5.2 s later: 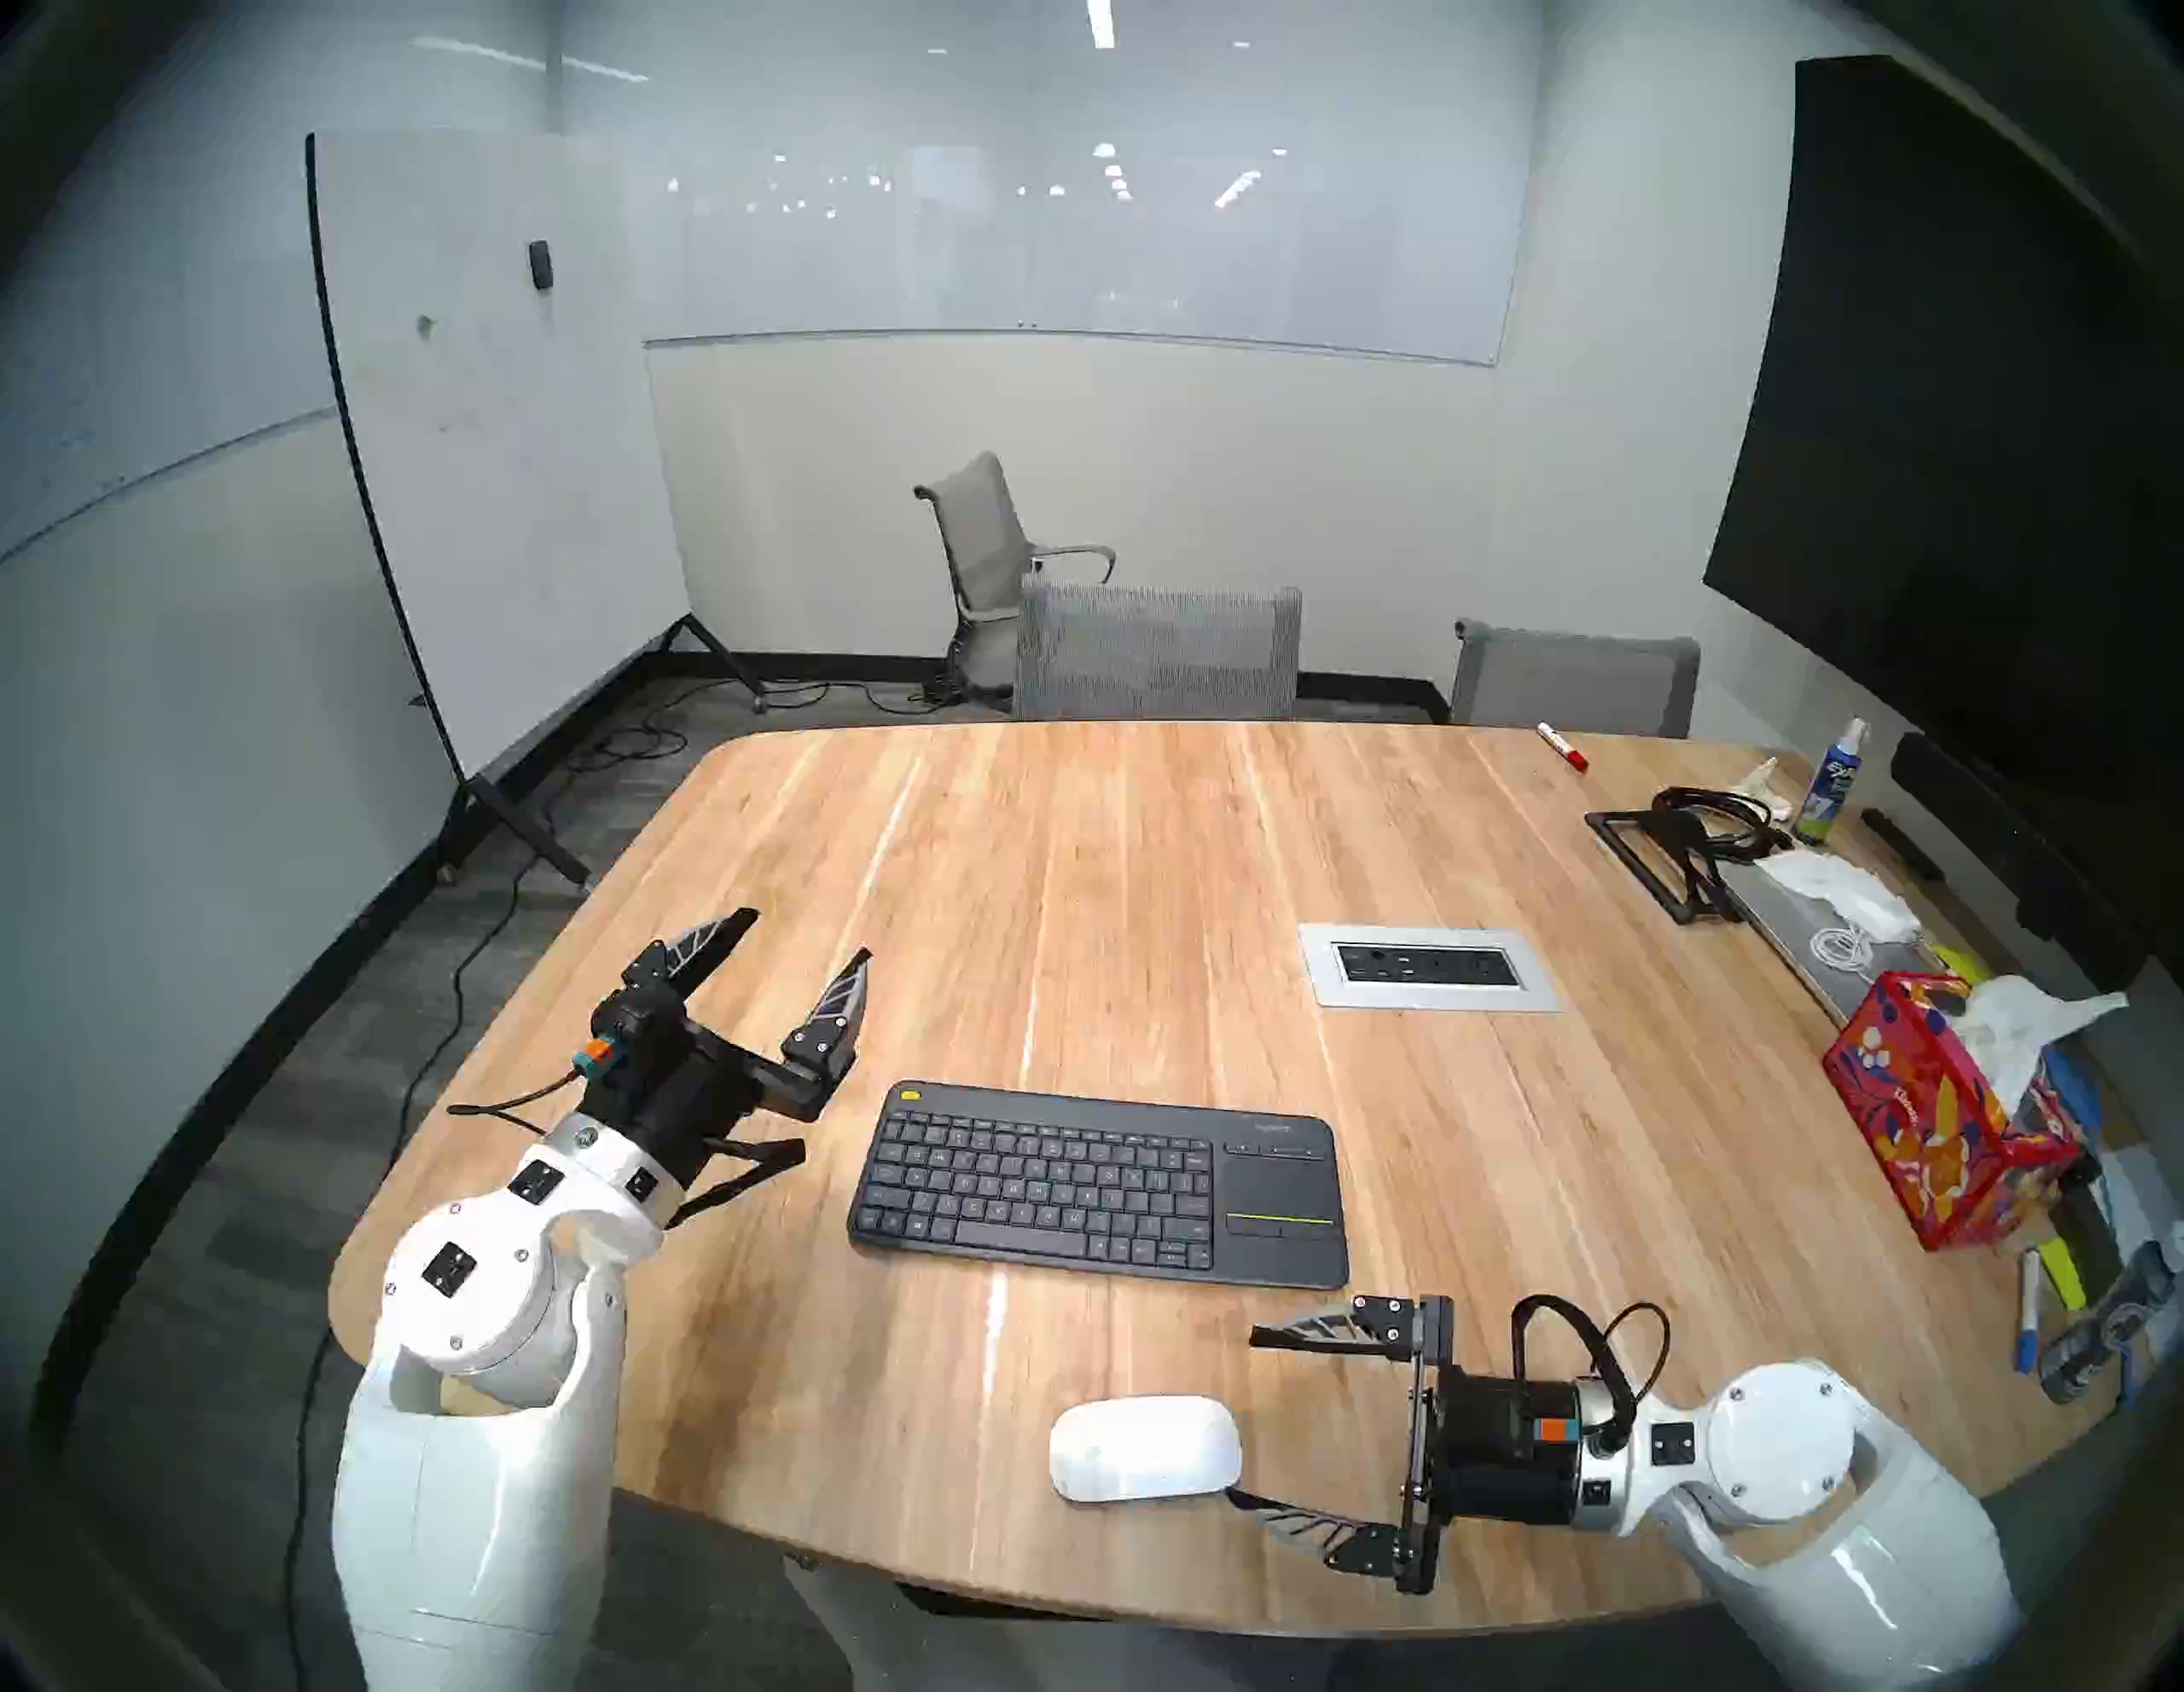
robot's right gripper: (1251, 1341)/(1230, 1485) (1235, 1331)/(1228, 1474) (1215, 1323)/(1204, 1453) (1185, 1331)/(1173, 1464) (1185, 1347)/(1172, 1485) (1151, 1384)/(1143, 1525) (1144, 1394)/(1138, 1533) (1158, 1377)/(1149, 1510) (1158, 1362)/(1150, 1493) (1144, 1374)/(1139, 1505) (1133, 1394)/(1129, 1460)

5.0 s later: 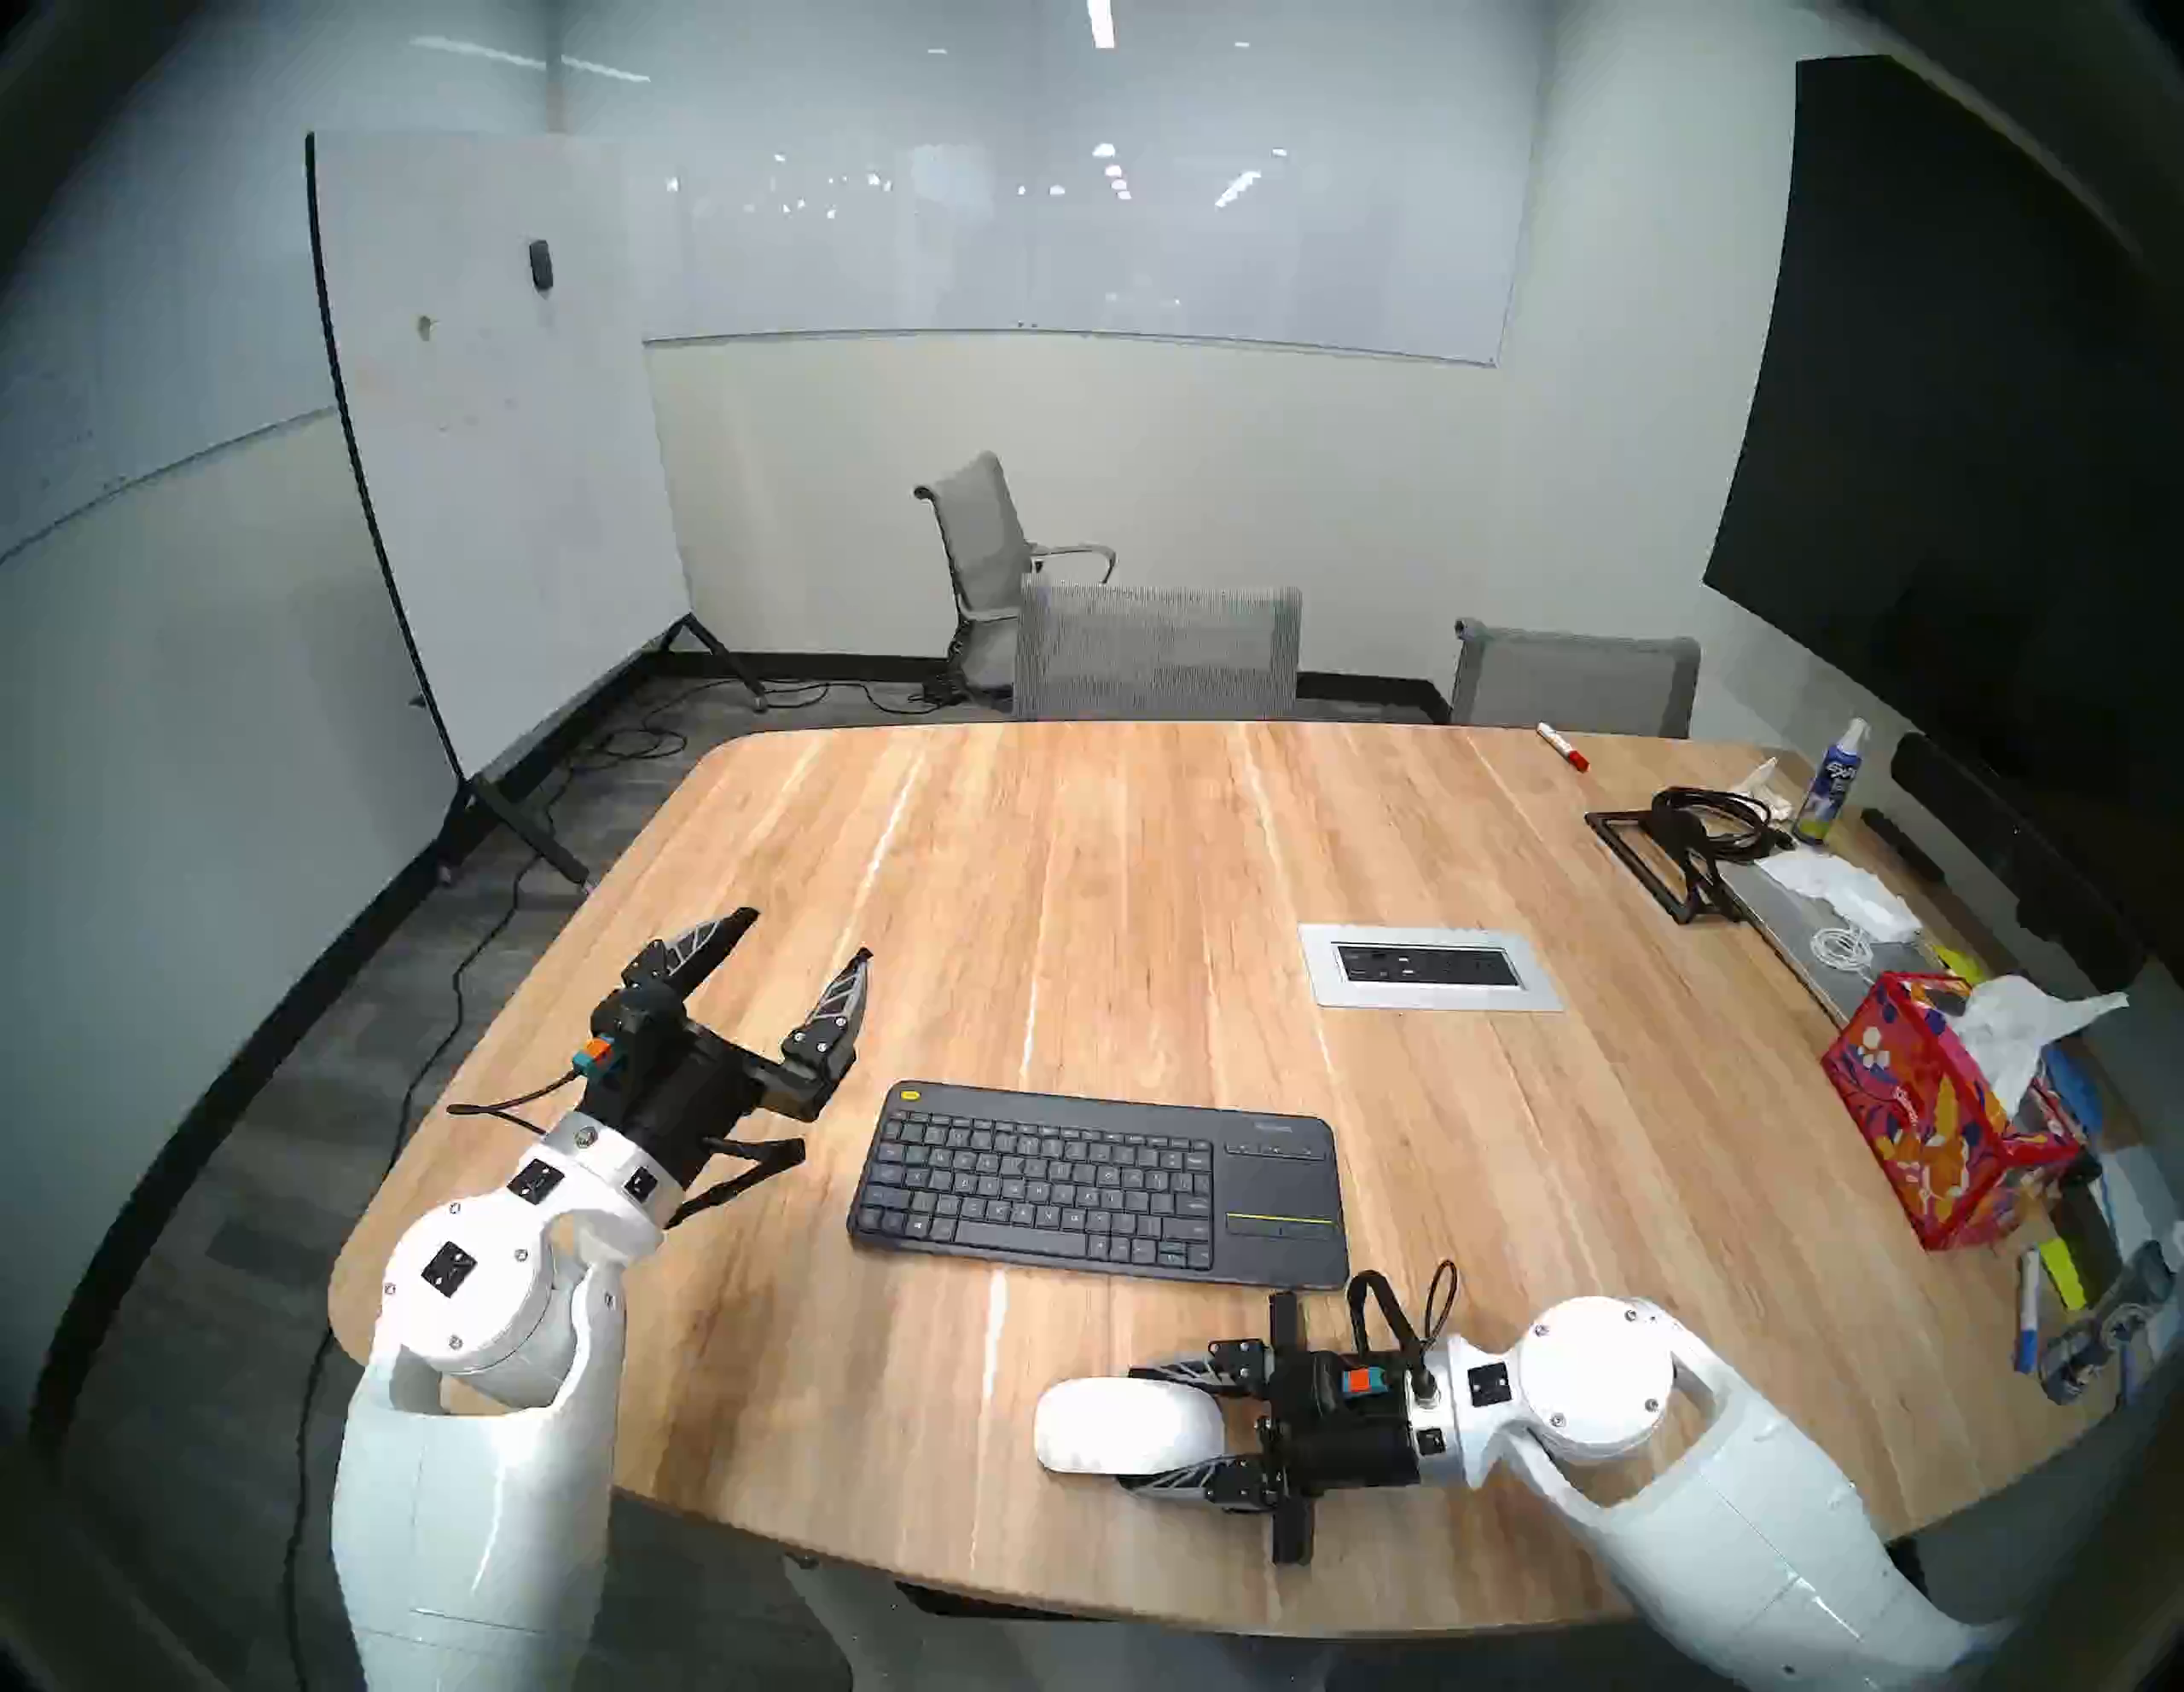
white computer mouse: (1130, 1426) (1149, 1364) (1183, 1299) (1245, 1204) (1302, 1165) (1329, 1172) (1361, 1186) (1403, 1209) (1416, 1228) (1425, 1241) (1450, 1249)
robot's right gripper: (1133, 1394)/(1129, 1460) (1151, 1338)/(1142, 1400) (1187, 1279)/(1171, 1338) (1254, 1179)/(1226, 1228) (1328, 1139)/(1289, 1179) (1363, 1149)/(1316, 1181) (1382, 1157)/(1331, 1181) (1442, 1193)/(1387, 1212) (1436, 1216)/(1380, 1230) (1443, 1238)/(1388, 1248) (1470, 1245)/(1414, 1251)

